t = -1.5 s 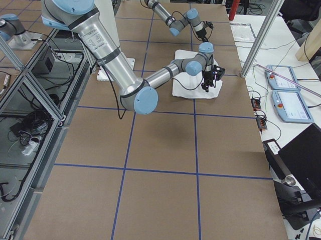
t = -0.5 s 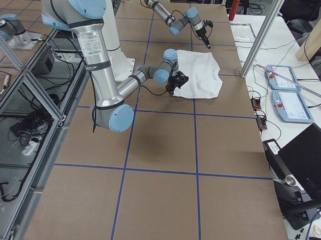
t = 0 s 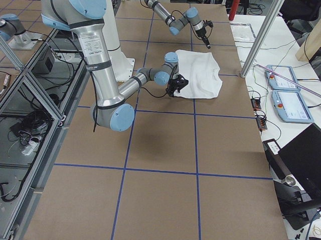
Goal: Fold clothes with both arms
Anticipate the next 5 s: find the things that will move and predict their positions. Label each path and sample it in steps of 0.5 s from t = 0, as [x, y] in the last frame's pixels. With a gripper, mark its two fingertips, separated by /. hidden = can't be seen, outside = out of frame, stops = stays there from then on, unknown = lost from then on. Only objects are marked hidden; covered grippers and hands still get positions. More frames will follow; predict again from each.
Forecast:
white folded shirt: [197, 75] [194, 76] [192, 78] [183, 80] [168, 83] [155, 86] [154, 86] [152, 86] [154, 85] [159, 83] [163, 81]
robot's left gripper: [208, 47]/[210, 49] [208, 47]/[210, 48] [202, 47]/[204, 48] [191, 49]/[192, 49] [179, 51]/[181, 51] [171, 52]/[173, 53] [163, 57]/[166, 59] [159, 59]/[161, 62] [161, 61]/[163, 62] [164, 61]/[164, 61] [179, 57]/[179, 57]
robot's right gripper: [179, 92]/[173, 97] [176, 94]/[175, 94] [171, 90]/[171, 90] [152, 86]/[152, 86] [130, 83]/[130, 83] [117, 81]/[117, 81] [120, 81]/[116, 82] [149, 78]/[137, 83] [154, 79]/[143, 85] stops

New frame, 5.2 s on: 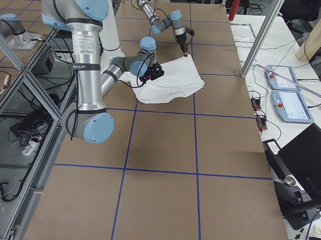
white folded shirt: [165, 80] [172, 79] [179, 78] [185, 77] stops
robot's left gripper: [186, 57]/[186, 57] [205, 60]/[205, 60] [212, 60]/[212, 60] [212, 55]/[214, 56] [203, 47]/[204, 48] [197, 42]/[198, 42] [196, 41]/[197, 42] stops
robot's right gripper: [157, 77]/[146, 83] [160, 75]/[149, 81] [163, 73]/[152, 79] [166, 71]/[156, 78] [161, 70]/[154, 79] [158, 68]/[155, 77] [160, 71]/[161, 78] [162, 75]/[164, 81] [164, 76]/[166, 82] [169, 83]/[172, 89] [166, 96]/[171, 102]

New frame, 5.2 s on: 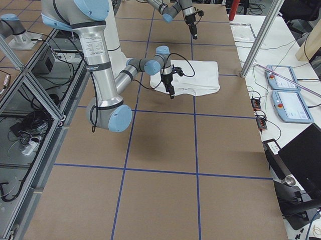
robot's right gripper: [168, 92]/[172, 98] [177, 76]/[178, 84] [179, 73]/[178, 83] [178, 75]/[176, 83] [178, 75]/[176, 83] [178, 77]/[177, 82] [177, 79]/[177, 79] [178, 82]/[178, 82] [178, 82]/[177, 85] [176, 76]/[174, 86] [168, 75]/[163, 85]

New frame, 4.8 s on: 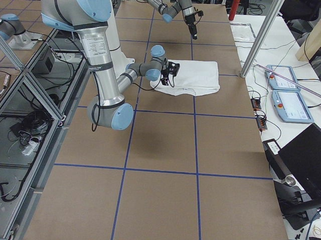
robot's left gripper: [194, 39]/[196, 40] [194, 39]/[196, 40] [194, 39]/[196, 40] [194, 39]/[196, 40] [194, 39]/[196, 40] [194, 39]/[196, 39] [193, 40]/[195, 40] [174, 46]/[177, 46] [156, 56]/[159, 58] [152, 59]/[154, 60] [150, 60]/[152, 61]
robot's right gripper: [172, 75]/[168, 85] [163, 79]/[157, 89] [159, 81]/[151, 90] [156, 80]/[149, 87] [155, 81]/[149, 87] [153, 84]/[151, 85] [151, 82]/[151, 83] [149, 82]/[149, 82] stops

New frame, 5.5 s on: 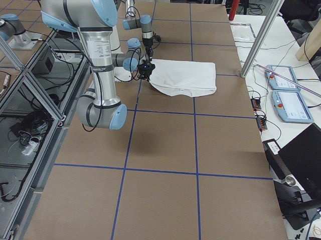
white folded shirt: [183, 78] [181, 77] [175, 75] [173, 74] [175, 74] [177, 74] [180, 73] [182, 73] stops
robot's left gripper: [151, 61]/[151, 62] [151, 59]/[151, 59] [143, 52]/[143, 52] [138, 51]/[138, 51] [142, 48]/[142, 48] [160, 45]/[161, 45] [180, 48]/[180, 48] [190, 52]/[190, 52] [192, 51]/[192, 51] [197, 51]/[198, 52] [200, 47]/[202, 49]
robot's right gripper: [149, 81]/[149, 81] [149, 79]/[149, 80] [145, 74]/[145, 74] [142, 71]/[141, 71] [148, 67]/[148, 67] [164, 68]/[163, 68] [181, 71]/[181, 72] [190, 76]/[189, 76] [194, 77]/[194, 77] [201, 80]/[198, 83] [207, 87]/[202, 96]

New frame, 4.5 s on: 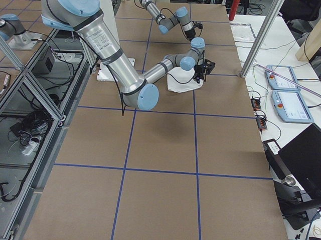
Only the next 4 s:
robot's left gripper: [197, 51]/[198, 51] [200, 47]/[202, 49] [198, 35]/[198, 38] [198, 15]/[196, 17] [197, 0]/[195, 3] outside outside stops
robot's right gripper: [201, 80]/[198, 83] [207, 88]/[202, 97] [207, 102]/[204, 114] [205, 124]/[206, 139] [194, 141]/[196, 157] [189, 145]/[191, 162] stops

